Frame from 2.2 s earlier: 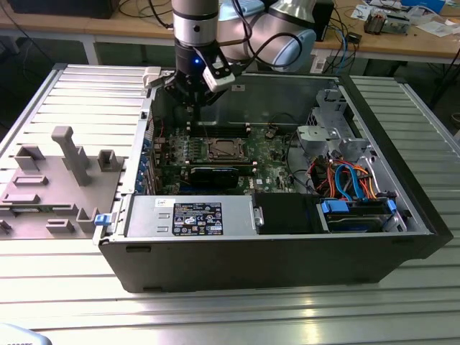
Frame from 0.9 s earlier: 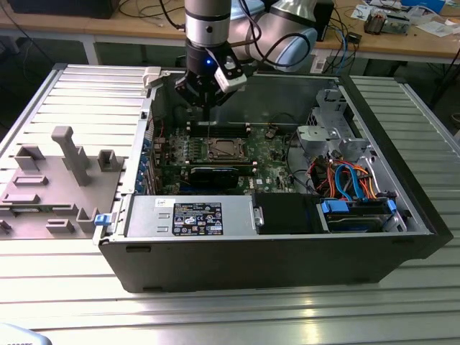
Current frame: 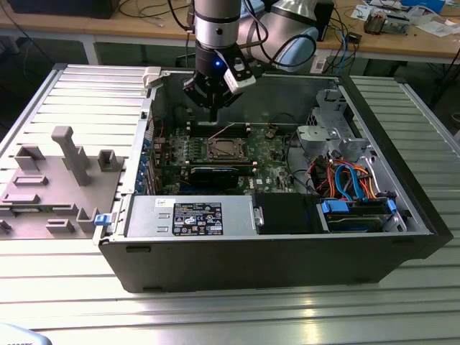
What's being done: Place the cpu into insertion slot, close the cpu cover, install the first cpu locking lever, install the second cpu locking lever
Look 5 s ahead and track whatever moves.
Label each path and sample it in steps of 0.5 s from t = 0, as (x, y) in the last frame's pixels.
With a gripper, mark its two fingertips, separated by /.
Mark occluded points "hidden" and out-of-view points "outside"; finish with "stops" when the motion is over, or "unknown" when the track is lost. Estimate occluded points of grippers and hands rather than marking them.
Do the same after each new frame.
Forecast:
gripper: (213, 121)/(213, 121) (215, 122)/(215, 122) (218, 125)/(217, 125) (217, 128)/(217, 128) (217, 130)/(217, 130) (217, 131)/(217, 131) (220, 133)/(220, 133) (223, 136)/(222, 136) (224, 138)/(224, 138) (225, 138)/(225, 138) (230, 139)/(230, 139)

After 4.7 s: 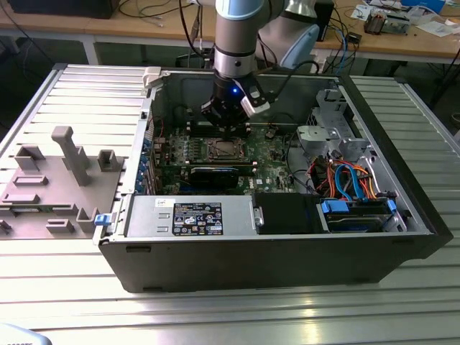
gripper: (227, 138)/(227, 138) (233, 139)/(233, 139) (234, 136)/(234, 136) (234, 136)/(234, 136) (234, 138)/(234, 138) (235, 140)/(234, 140) (235, 141)/(235, 141) stops

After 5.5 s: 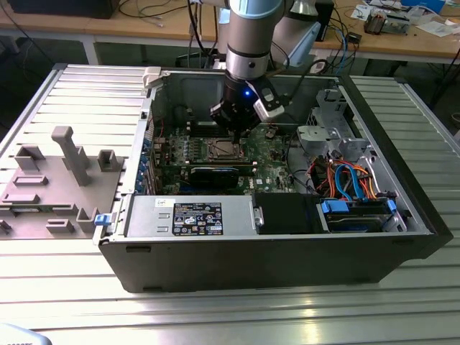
gripper: (236, 142)/(235, 142) (236, 141)/(235, 141) (236, 140)/(236, 140) (236, 138)/(236, 138) (236, 135)/(236, 135) (237, 132)/(236, 132) (237, 131)/(237, 131) (237, 130)/(237, 130) (237, 135)/(237, 135) (238, 140)/(238, 140) (238, 141)/(238, 141)

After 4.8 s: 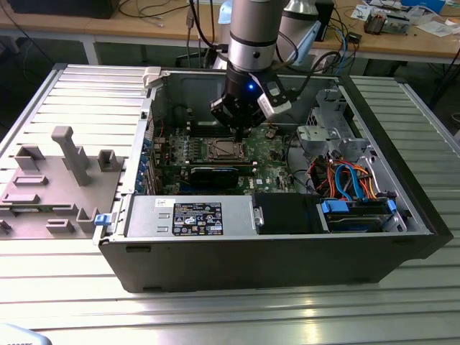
gripper: (238, 140)/(238, 140) (238, 141)/(238, 141) (238, 138)/(238, 138) (238, 136)/(238, 136) (238, 134)/(238, 134) (237, 139)/(237, 139) (231, 144)/(231, 144) (225, 148)/(225, 148) (220, 150)/(220, 150) (216, 153)/(216, 153) (212, 158)/(211, 158)

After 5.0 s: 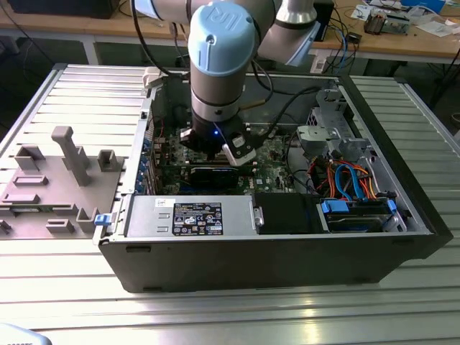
gripper: (212, 158)/(211, 158) (209, 159)/(208, 159) (208, 158)/(207, 158) (207, 159)/(207, 159) (207, 159)/(207, 159) (210, 157)/(209, 157) (215, 156)/(215, 156) (219, 153)/(219, 153) (220, 153)/(220, 153) stops

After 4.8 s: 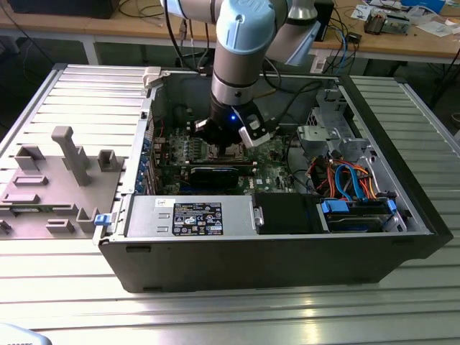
gripper: (222, 152)/(222, 152) (223, 150)/(223, 150) (224, 146)/(224, 146) (225, 142)/(224, 142) (225, 141)/(224, 141) (225, 139)/(225, 139) (225, 138)/(225, 138) (225, 137)/(225, 137) (225, 136)/(225, 136) stops

